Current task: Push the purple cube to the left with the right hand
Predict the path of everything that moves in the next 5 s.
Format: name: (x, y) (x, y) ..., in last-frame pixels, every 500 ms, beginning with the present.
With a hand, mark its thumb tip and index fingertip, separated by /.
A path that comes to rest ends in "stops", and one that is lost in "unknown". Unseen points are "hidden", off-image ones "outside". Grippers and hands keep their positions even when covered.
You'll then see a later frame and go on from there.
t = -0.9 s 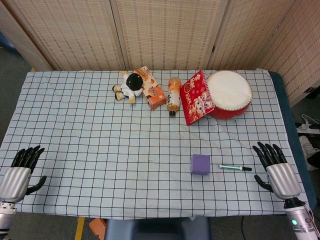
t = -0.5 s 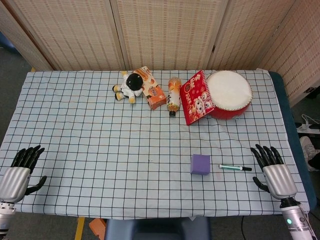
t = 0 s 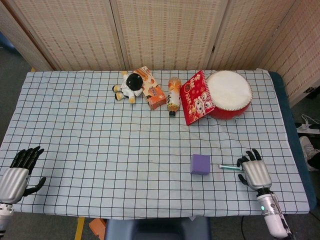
purple cube: (201, 164) (201, 164) (201, 164) (201, 164) (201, 164) (201, 164) (198, 164) (184, 163) (167, 164) (149, 166) (131, 168)
green and white marker with black cap: (235, 167) (235, 167) (236, 169) (236, 170) (236, 169) (234, 167) (227, 166) (210, 161) (193, 161) (174, 163) (156, 165)
left robot hand: (45, 178)/(43, 149) (43, 178)/(42, 149) (43, 177)/(42, 148) (43, 176)/(42, 148) (43, 176)/(41, 148) (43, 177)/(41, 148) (43, 177)/(41, 149) (42, 178)/(41, 149) (42, 177)/(40, 149) (40, 176)/(38, 148) (39, 176)/(36, 148)
right robot hand: (239, 175)/(238, 164) (232, 172)/(230, 163) (232, 172)/(230, 164) (231, 172)/(230, 165) (231, 171)/(230, 164) (230, 169)/(229, 162) (222, 169)/(221, 162) (204, 166)/(202, 158) (188, 166)/(185, 158) (170, 167)/(166, 160) (153, 170)/(148, 162)

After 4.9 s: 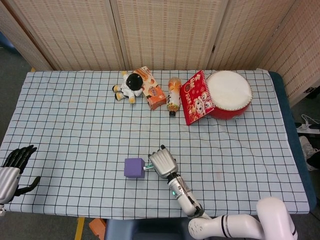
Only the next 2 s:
purple cube: (134, 168) (118, 170) (105, 174) (102, 175) (102, 175)
green and white marker with black cap: (159, 164) (143, 166) (130, 169) (139, 163) (193, 160)
right robot hand: (157, 170)/(151, 162) (140, 172)/(135, 164) (126, 174)/(122, 166) (135, 169)/(130, 160) (189, 165)/(186, 157)

